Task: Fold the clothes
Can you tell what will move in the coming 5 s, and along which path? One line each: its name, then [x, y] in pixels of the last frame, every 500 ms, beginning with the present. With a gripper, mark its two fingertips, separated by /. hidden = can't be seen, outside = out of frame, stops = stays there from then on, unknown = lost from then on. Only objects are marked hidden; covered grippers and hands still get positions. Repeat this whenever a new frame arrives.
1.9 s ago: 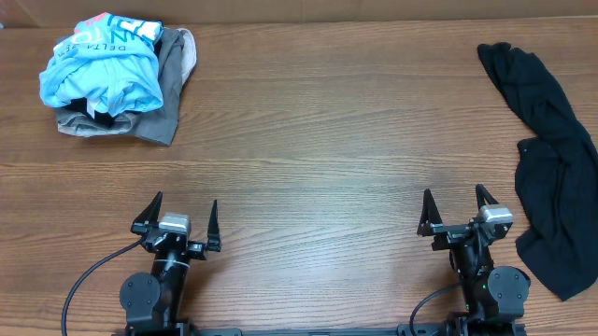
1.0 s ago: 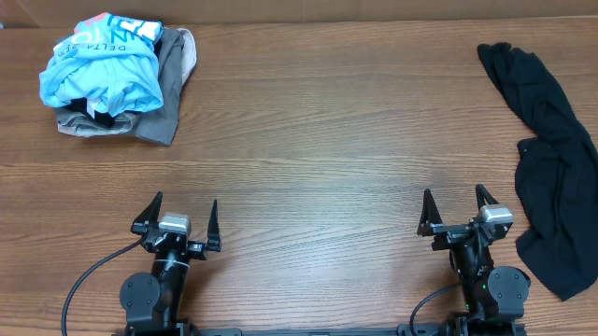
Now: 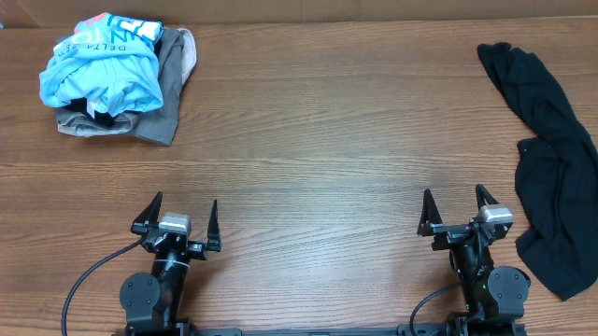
black shirt: [555, 170] [555, 170] [555, 170] [555, 170] [555, 170] [555, 170] [555, 170] [555, 170] [555, 170] [519, 161] [441, 178]
robot's left gripper: [162, 194]/[213, 201] [161, 194]/[213, 200] [159, 191]/[212, 198] [141, 155]/[201, 167] [144, 105]/[199, 116] [167, 113]/[213, 120] [174, 116]/[216, 121] [177, 117]/[214, 122] [189, 115]/[201, 116] [174, 73]/[178, 74] [158, 73]/[162, 73]
robot's right gripper: [427, 191]/[476, 186] [427, 191]/[476, 186] [427, 191]/[476, 185] [442, 171]/[498, 164] [442, 121]/[496, 122] [445, 126]/[492, 137] [517, 162]/[542, 183] [520, 170]/[536, 185] [522, 183]/[523, 183] [471, 134]/[471, 134] [329, 165]/[329, 165]

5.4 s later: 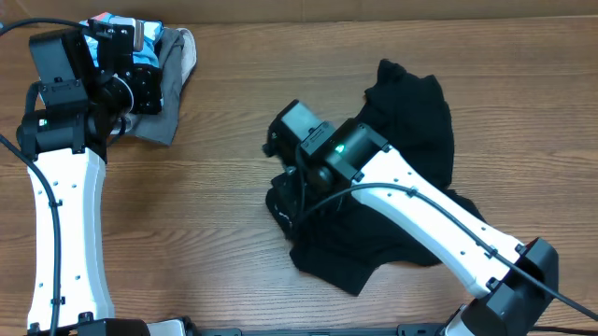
black shirt: [378, 191] [369, 185] [304, 152] [305, 149] [305, 149] [305, 149] [305, 149] [305, 149] [305, 149] [306, 140] [306, 132]
robot's left gripper: [156, 74]/[160, 74] [156, 74]/[160, 74] [137, 77]/[142, 77] [129, 83]/[167, 84] [249, 123]/[286, 144] [294, 183]/[325, 209] [312, 223]/[335, 247] [313, 242]/[329, 264] [320, 255]/[320, 255] [319, 205]/[319, 205] [297, 163]/[297, 163]
robot's right gripper: [287, 202]/[287, 202] [279, 162]/[279, 162] [235, 78]/[237, 77] [309, 44]/[355, 42] [402, 36]/[447, 51] [495, 51]/[533, 82] [491, 60]/[529, 90] [485, 66]/[522, 96] [485, 67]/[521, 95] [463, 73]/[496, 96] [406, 87]/[430, 101]

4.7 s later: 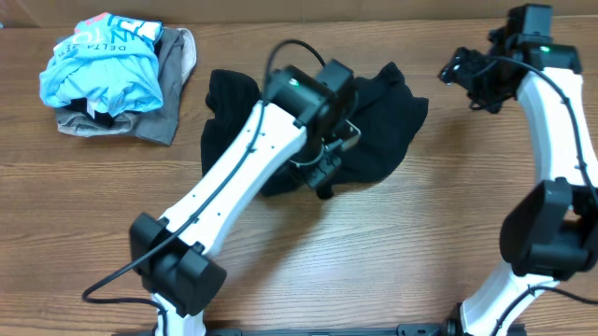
black shirt: [306, 133] [306, 130] [307, 129] [310, 129] [312, 128] [319, 119] [338, 124] [364, 138] [350, 107] [357, 26] [352, 34]
robot's left gripper: [311, 181]/[311, 181] [296, 159]/[296, 160] [297, 157]/[297, 158] [298, 154]/[298, 154] [280, 142]/[281, 142] [232, 121]/[232, 121] [200, 40]/[201, 40] [90, 53]/[91, 53] [160, 8]/[160, 8] outside [180, 23]/[180, 23]
robot's right gripper: [439, 76]/[470, 96] [405, 96]/[426, 107] [407, 103]/[418, 109] [413, 106]/[413, 107] [418, 113]/[418, 113] [475, 91]/[475, 91] [587, 68]/[588, 68] outside [561, 40]/[561, 40] outside [493, 34]/[493, 34]

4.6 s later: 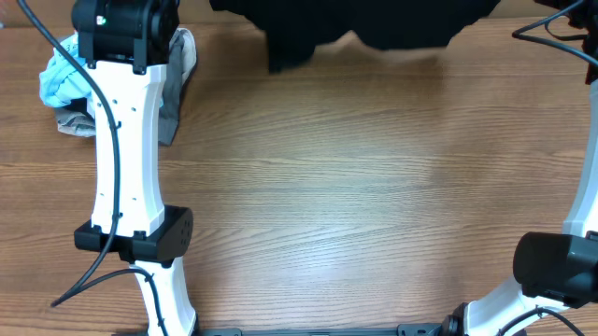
black shirt: [360, 7] [350, 40] [340, 73] [338, 102] [341, 128] [346, 148] [350, 154] [351, 150] stops
robot's left gripper: outside [185, 42]/[185, 42] [206, 72]/[206, 72] [200, 104]/[200, 105] [219, 168]/[220, 168] [228, 214]/[228, 214] [235, 216]/[236, 216] [250, 166]/[250, 166] [251, 153]/[251, 153] [252, 151]/[257, 151] [229, 144]/[272, 145]
robot's right gripper: outside [487, 50]/[487, 50] [481, 76]/[481, 76] [475, 109]/[476, 109] [483, 167]/[484, 167] [475, 205]/[475, 205] [482, 219]/[482, 219] [484, 196]/[484, 196] [479, 184]/[479, 184] [470, 182]/[470, 183] [463, 178]/[474, 189]

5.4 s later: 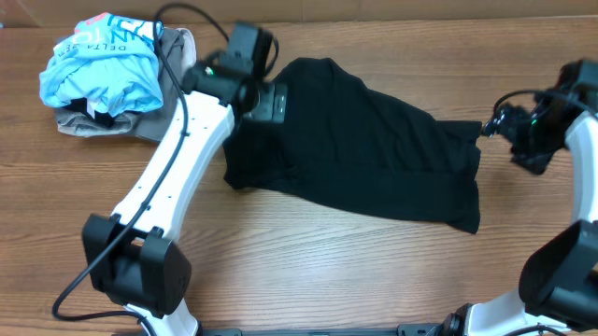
robot's left gripper: [226, 95]/[275, 99] [240, 44]/[293, 57] [269, 6]/[316, 20] [282, 25]/[320, 36] [289, 54]/[320, 63] [307, 57]/[308, 58] [306, 51]/[306, 51] [292, 98]/[292, 98] [283, 88]/[317, 99] [281, 71]/[311, 79] [289, 89]/[308, 97]
robot's right gripper: [482, 129]/[514, 156] [463, 107]/[497, 134] [463, 110]/[499, 137] [469, 111]/[507, 137] [471, 111]/[509, 136] stops

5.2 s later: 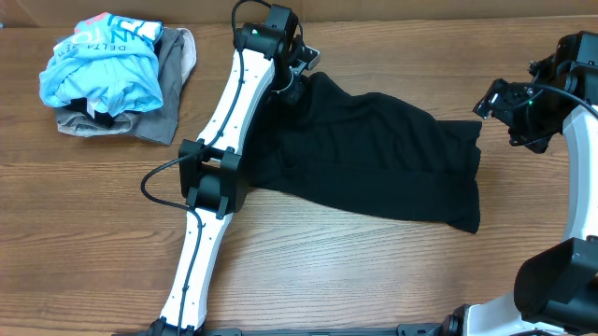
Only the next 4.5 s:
robot's left gripper: [292, 97]/[302, 102] [269, 115]/[271, 116] [266, 76]/[295, 86] [288, 91]/[314, 105] [302, 92]/[303, 93] [295, 59]/[311, 71] [288, 97]/[300, 104] [299, 67]/[300, 67] [316, 43]/[316, 43] [310, 43]/[310, 43]
robot's right gripper: [474, 110]/[511, 134] [475, 109]/[511, 133] [475, 109]/[511, 132] [475, 109]/[511, 132] [475, 108]/[512, 132] [476, 106]/[512, 129] [475, 107]/[512, 130] [477, 103]/[512, 126] [472, 94]/[505, 114] [460, 113]/[483, 126]

